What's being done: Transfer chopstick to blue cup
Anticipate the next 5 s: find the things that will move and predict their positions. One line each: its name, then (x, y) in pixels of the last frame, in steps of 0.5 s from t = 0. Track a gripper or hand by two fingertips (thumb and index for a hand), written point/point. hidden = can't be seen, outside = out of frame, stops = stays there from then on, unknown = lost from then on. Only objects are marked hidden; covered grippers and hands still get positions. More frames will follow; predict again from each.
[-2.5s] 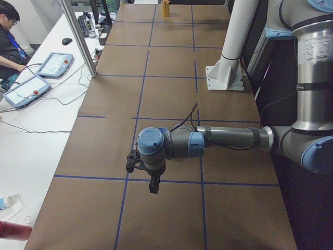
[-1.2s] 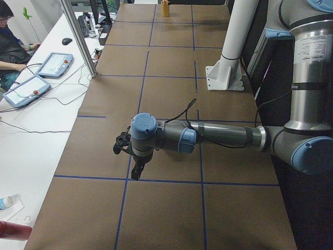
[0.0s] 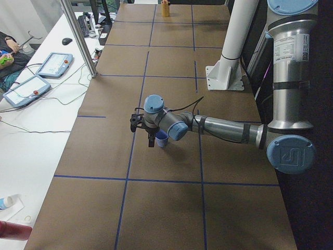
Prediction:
blue cup: (162, 139) (162, 139) (162, 139) (160, 136) (158, 127) (158, 99) (159, 77) (162, 75) (165, 73) stops
left gripper: (151, 147)/(152, 141) (155, 147)/(156, 141) (159, 146)/(160, 142) (159, 142)/(160, 139) (157, 133)/(157, 131) (158, 104)/(158, 102) (159, 81)/(159, 79) (162, 78)/(162, 76) (165, 76)/(165, 74) stops
hand on the left: (10, 56)/(13, 60) (15, 59)/(17, 63) (19, 62)/(20, 66) (22, 64)/(22, 68) (22, 64)/(23, 68) (21, 66)/(21, 71) stops
hand on the right: (18, 47)/(16, 52) (19, 52)/(20, 55) (21, 58)/(24, 59) (22, 60)/(26, 61) (22, 61)/(26, 61) (22, 61)/(26, 62) (21, 61)/(25, 62) (21, 60)/(25, 61) (21, 59)/(25, 59) (22, 58)/(26, 59) (25, 57)/(29, 58)

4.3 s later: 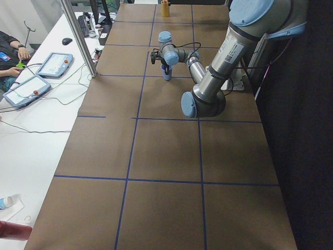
left gripper: (167, 74)/(167, 72) (167, 76)/(167, 72) (166, 78)/(166, 73) (155, 92)/(153, 88) (145, 120)/(143, 116) (143, 160)/(142, 154) (149, 177)/(149, 171) (148, 176)/(149, 169) (148, 174)/(148, 168) stops
hand on the left: (22, 69)/(21, 73) (22, 68)/(22, 72) (22, 67)/(22, 71) (22, 67)/(22, 70) (22, 66)/(23, 70) (23, 65)/(23, 69) stops

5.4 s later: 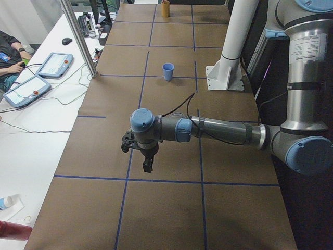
pink chopstick: (165, 3) hidden hidden hidden hidden hidden (159, 12) (161, 24) (163, 36) (162, 46) (162, 53)
left gripper: (148, 172)/(148, 166) (149, 173)/(149, 167) (150, 173)/(150, 167) (150, 174)/(151, 168) (150, 174)/(151, 168) (151, 175)/(151, 169) (151, 176)/(151, 170) (151, 178)/(152, 172) stops
right gripper: outside outside outside outside outside outside (153, 9)/(153, 7) (155, 20)/(155, 19) (157, 32)/(157, 30) (156, 42)/(156, 40) (156, 48)/(156, 46)
hand on the right: (26, 58)/(30, 59) (26, 58)/(30, 59) (26, 58)/(30, 59) (26, 58)/(30, 59) (26, 58)/(30, 59) (26, 58)/(30, 59) (25, 58)/(29, 59) (23, 57)/(29, 59) (22, 56)/(28, 58) (15, 51)/(21, 55) (10, 49)/(15, 53)

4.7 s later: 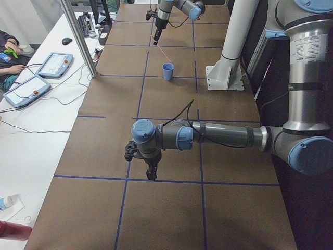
pink chopstick: (161, 50) (162, 55) (163, 59) (164, 63) stops
right gripper: (155, 45)/(156, 43) (156, 50)/(157, 48) (158, 56)/(158, 54) (158, 59)/(159, 56) (156, 56)/(157, 52) (151, 46)/(151, 43) (146, 37)/(146, 34) outside outside outside outside
hand on the right: (12, 49)/(18, 53) (9, 49)/(14, 52) (6, 48)/(11, 51) (4, 48)/(8, 51) (3, 49)/(7, 52) stops

